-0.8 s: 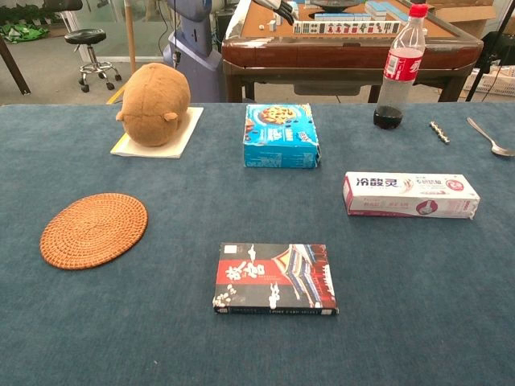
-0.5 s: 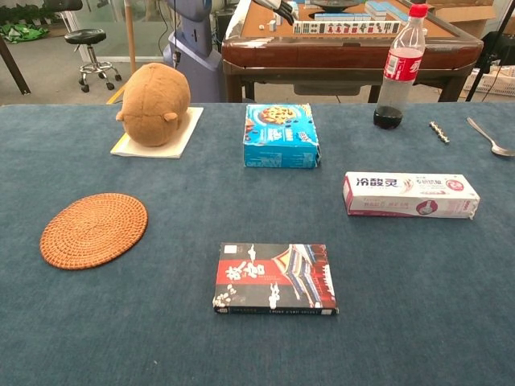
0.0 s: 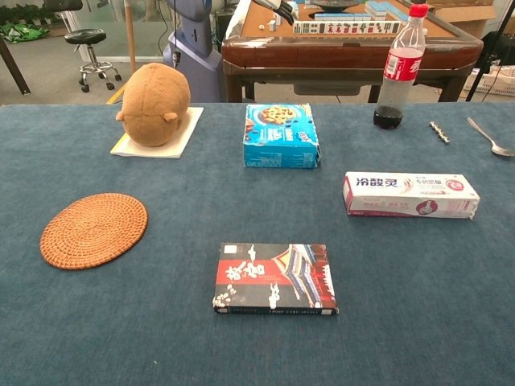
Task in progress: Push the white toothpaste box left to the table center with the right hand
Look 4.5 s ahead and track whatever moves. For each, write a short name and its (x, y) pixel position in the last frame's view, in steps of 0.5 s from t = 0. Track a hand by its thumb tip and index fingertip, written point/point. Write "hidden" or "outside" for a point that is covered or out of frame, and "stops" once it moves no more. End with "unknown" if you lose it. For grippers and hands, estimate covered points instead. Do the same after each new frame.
white toothpaste box: (410, 195) (410, 195) (410, 195) (410, 195) (394, 194) (358, 195) (316, 195) (279, 195) (273, 195) (273, 195)
five-fingered robot hand: outside outside (513, 211)/(505, 191) (512, 209)/(486, 192) (488, 204)/(455, 189) (451, 206)/(419, 191) (407, 208)/(377, 194) (371, 208)/(342, 195) (438, 201)/(404, 172) outside

